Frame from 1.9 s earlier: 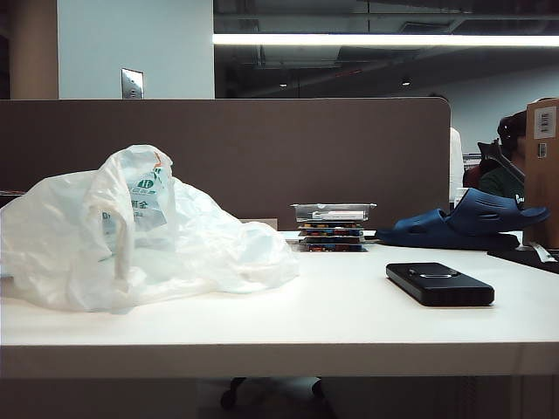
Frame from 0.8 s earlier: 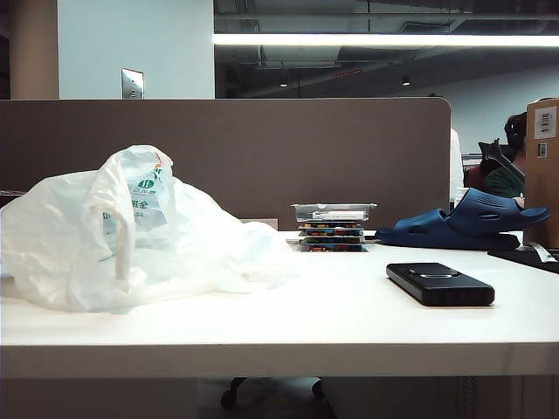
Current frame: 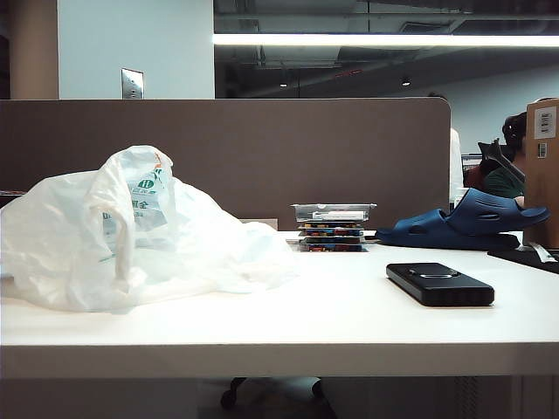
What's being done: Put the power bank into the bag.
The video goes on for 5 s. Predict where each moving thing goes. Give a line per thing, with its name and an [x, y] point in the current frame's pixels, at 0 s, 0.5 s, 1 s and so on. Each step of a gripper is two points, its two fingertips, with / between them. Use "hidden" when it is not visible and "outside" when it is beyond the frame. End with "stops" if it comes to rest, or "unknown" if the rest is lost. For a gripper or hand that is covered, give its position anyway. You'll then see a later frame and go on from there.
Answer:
robot's right gripper: outside outside [507, 10]/[511, 12] [442, 141]/[476, 148] [400, 192]/[473, 198] [392, 244]/[464, 243] [382, 238]/[455, 241] [388, 266]/[464, 269] [383, 261]/[457, 265] [389, 275]/[464, 278] [393, 286]/[469, 288]

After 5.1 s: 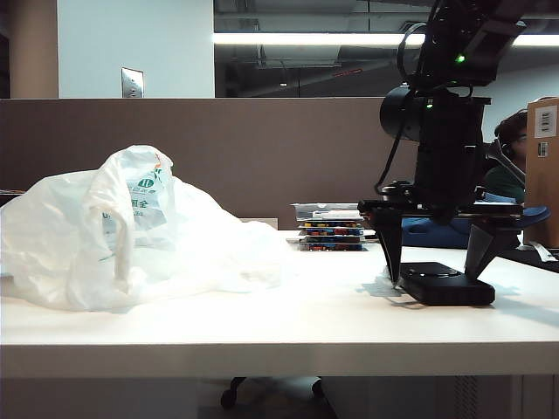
black power bank: [439, 284] [439, 284] [440, 284] [441, 283] [441, 280] [409, 271] [383, 258] [363, 239] [341, 230] [316, 226] [290, 224]
robot's left gripper: outside outside outside outside outside outside outside outside [28, 33]/[61, 20] [111, 98]/[139, 100] [120, 141]/[151, 151]
robot's right gripper: [393, 285]/[468, 287] [394, 288]/[470, 290] [403, 288]/[462, 290] [403, 288]/[462, 290] [406, 279]/[466, 281] [373, 264]/[430, 272] [344, 262]/[401, 272] [327, 231]/[380, 242] [306, 224]/[359, 241] [277, 217]/[330, 237] [252, 215]/[305, 235]

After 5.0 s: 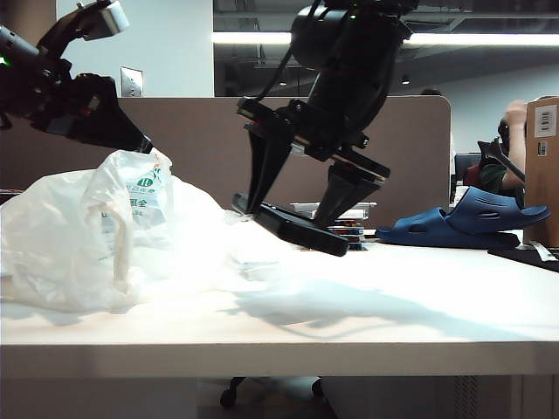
black power bank: [290, 224] [251, 217] [235, 221] [224, 228] [204, 239] [179, 244] [171, 267] [165, 282] stops
white plastic bag: [142, 237] [139, 236] [147, 231] [159, 226] [158, 219] [148, 220] [146, 225] [147, 230] [147, 231] [147, 228] [147, 226]
robot's left gripper: [120, 141]/[151, 151] [132, 167]/[148, 173] [157, 154]/[159, 154] [179, 134]/[180, 133] [188, 119]/[188, 118] [184, 124]/[185, 123] [182, 126]/[183, 125] [162, 140]/[175, 138] [155, 149]/[182, 139] [172, 126]/[188, 99] [147, 81]/[172, 62]
robot's right gripper: [252, 215]/[305, 235] [218, 211]/[274, 233] [196, 205]/[252, 228] [180, 227]/[235, 251] [174, 226]/[223, 248] [138, 209]/[183, 241] [131, 254]/[178, 284] [138, 229]/[199, 271] [199, 211]/[261, 245] [251, 182]/[308, 211] [286, 139]/[342, 167]

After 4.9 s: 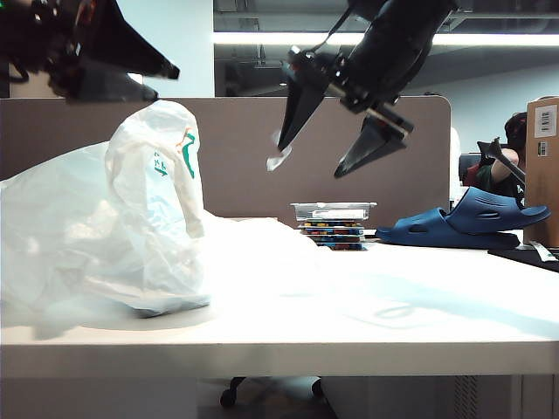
robot's left gripper: [155, 96]/[177, 75] outside outside outside outside outside outside outside outside outside outside
robot's right gripper: [279, 149]/[335, 178] [360, 95]/[388, 109] [470, 14]/[473, 14] outside outside outside outside outside outside outside outside

